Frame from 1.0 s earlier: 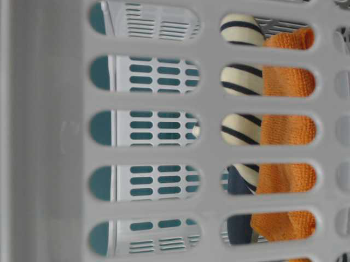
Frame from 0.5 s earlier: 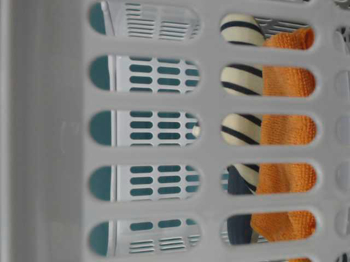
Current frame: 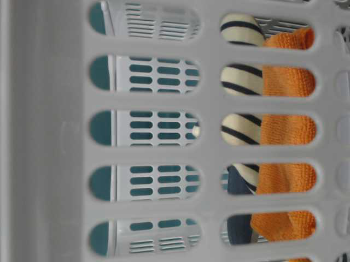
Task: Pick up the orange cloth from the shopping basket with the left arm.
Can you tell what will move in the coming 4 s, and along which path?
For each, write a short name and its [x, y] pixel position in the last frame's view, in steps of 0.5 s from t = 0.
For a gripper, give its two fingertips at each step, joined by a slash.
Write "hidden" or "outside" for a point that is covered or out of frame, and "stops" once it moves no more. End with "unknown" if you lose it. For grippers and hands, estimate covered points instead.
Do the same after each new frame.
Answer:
orange cloth: [288, 143] [288, 143] [288, 143] [289, 142] [104, 130] hidden hidden hidden hidden
black robot gripper: outside [190, 152]/[176, 145] [251, 148]/[238, 143] [312, 144]/[300, 140] [114, 134]/[110, 132] outside outside outside outside

